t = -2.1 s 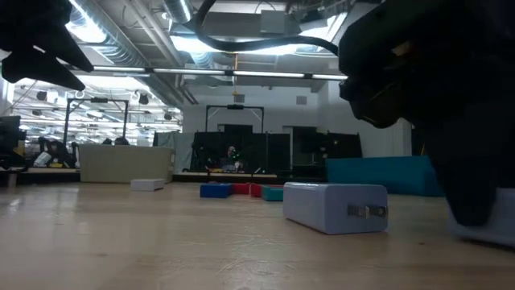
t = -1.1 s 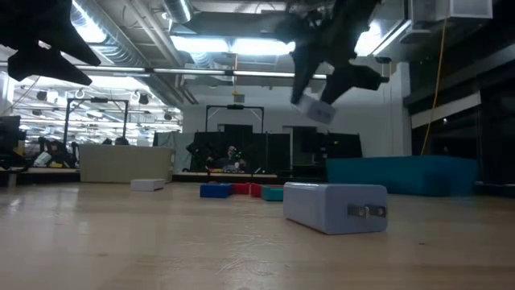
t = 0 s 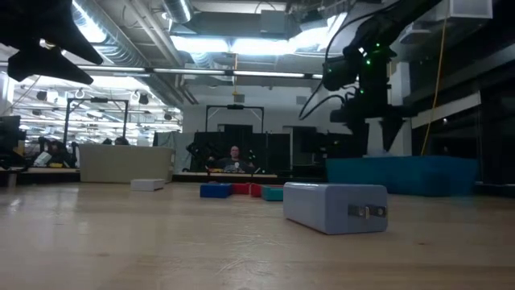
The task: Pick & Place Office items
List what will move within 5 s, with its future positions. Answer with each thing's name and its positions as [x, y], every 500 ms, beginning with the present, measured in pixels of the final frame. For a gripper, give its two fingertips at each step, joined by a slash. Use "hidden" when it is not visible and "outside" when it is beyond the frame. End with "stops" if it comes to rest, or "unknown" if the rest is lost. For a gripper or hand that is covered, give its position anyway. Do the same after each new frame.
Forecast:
white wall charger: [334, 207] [334, 207] [334, 207] [334, 207] [334, 207] [332, 205] [330, 201] [327, 197] stops
robot's left gripper: [95, 82]/[104, 64] [98, 84]/[110, 68] [98, 85]/[109, 68] [89, 88]/[99, 70] [87, 87]/[95, 67] [81, 90]/[89, 71] [82, 90]/[90, 71] [84, 89]/[92, 70] [86, 93]/[95, 75] stops
robot's right gripper: [364, 154]/[385, 151] [313, 122]/[335, 129] [265, 59]/[289, 85] [258, 91]/[307, 129] [277, 116]/[337, 153] [299, 163]/[361, 193] [301, 187]/[355, 206] [295, 173]/[338, 188] [289, 154]/[328, 169] [284, 172]/[323, 186] [319, 175]/[340, 188]

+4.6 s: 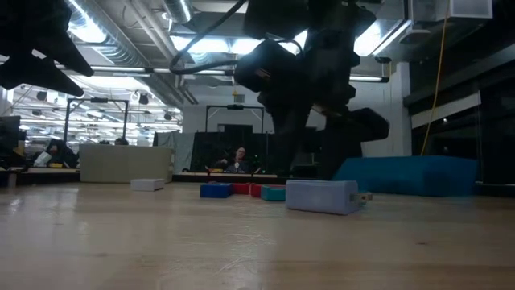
white wall charger: [323, 197] [323, 197] [322, 196] [316, 193] [329, 168] [341, 143] [357, 141] hidden hidden hidden hidden
robot's left gripper: [85, 94]/[94, 76] [85, 94]/[95, 76] [79, 98]/[89, 79] [84, 94]/[94, 76] [90, 90]/[99, 71] [92, 88]/[101, 69] [94, 86]/[103, 67] [94, 86]/[104, 66] [108, 57]/[120, 38] [148, 119]/[171, 111] [154, 164]/[180, 166]
robot's right gripper: [285, 172]/[322, 186] [319, 177]/[340, 189] [317, 219]/[340, 224] [300, 209]/[322, 215] [245, 115]/[265, 124] [320, 128]/[334, 126] [354, 148]/[368, 143] [348, 149]/[369, 144] [294, 57]/[309, 71] [300, 26]/[311, 43] [300, 8]/[304, 30]

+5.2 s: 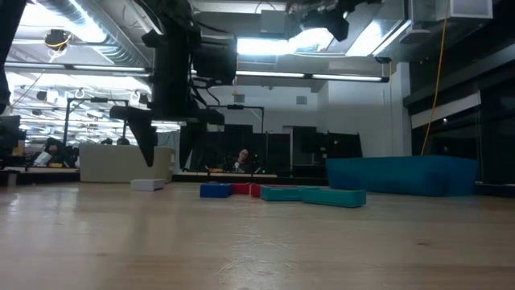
small white box: [147, 184] [147, 184] [150, 185] [155, 185] [157, 173] [156, 111] [142, 127] hidden hidden hidden hidden
robot's left gripper: [152, 167]/[182, 169] [134, 163]/[171, 169] [132, 187]/[169, 196] [139, 199]/[167, 203] [163, 183]/[181, 183] [160, 103]/[173, 100] [145, 137]/[157, 133] [128, 146]/[148, 141] [180, 125]/[197, 111] [193, 153]/[227, 140] [216, 189]/[255, 188]
robot's right gripper: [302, 4]/[303, 27] outside/[303, 21] outside/[304, 22] outside/[305, 24] outside/[305, 25] outside/[303, 22] [299, 7]/[304, 31] [298, 10]/[305, 33] [299, 6]/[303, 30] outside/[301, 19] outside/[304, 15]

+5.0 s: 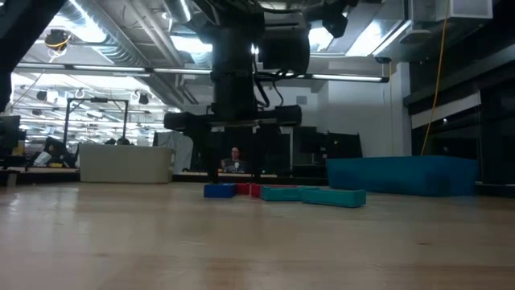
small blue box: [220, 190] [215, 190] [210, 190] [199, 189] [227, 101] [163, 97] [151, 120] [143, 133] [139, 139] hidden hidden
robot's left gripper: [216, 189]/[255, 188] [217, 161]/[256, 157] [191, 187]/[229, 188] [189, 206]/[212, 206] [221, 110]/[237, 104] [161, 102]/[173, 98] [132, 143]/[144, 138] [152, 127]/[162, 120] [136, 142]/[147, 137] [149, 135]/[168, 122] [210, 101]/[216, 89]
robot's right gripper: outside/[304, 15] outside/[306, 15] outside/[305, 15] outside/[305, 15] outside/[304, 15] outside/[303, 20] [300, 3]/[303, 27] stops

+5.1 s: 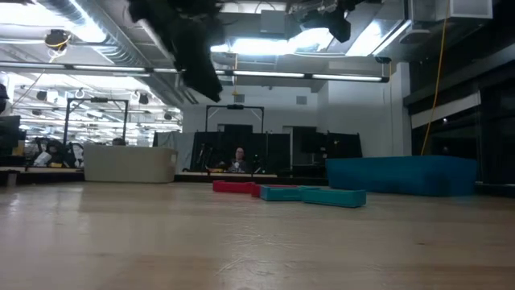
flat red box: [234, 187] [234, 187] [234, 187] [236, 185] [244, 169] [233, 127] [192, 136] [152, 145] hidden hidden hidden
robot's left gripper: [220, 102]/[222, 93] [240, 149]/[230, 146] [240, 177]/[229, 176] [242, 192]/[236, 192] [259, 169]/[261, 163] [231, 120]/[235, 117] [166, 110]/[171, 109] [152, 146]/[158, 145] [149, 147]/[160, 147] [184, 143]/[192, 137] [214, 142]/[210, 136]

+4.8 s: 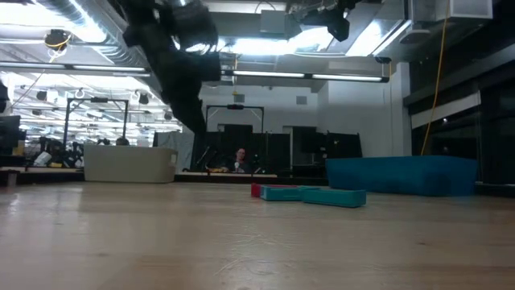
flat red box: [273, 191] [273, 191] [274, 188] [275, 184] [271, 165] [239, 138] [195, 115] hidden hidden hidden hidden
robot's left gripper: [206, 138]/[206, 132] [226, 172]/[227, 169] [265, 193]/[266, 194] [264, 194]/[266, 194] [263, 191]/[264, 190] [235, 145]/[237, 144] [155, 118]/[157, 118] [132, 155]/[135, 154] [133, 155]/[143, 154] [200, 122]/[208, 111] [244, 116]/[246, 101]

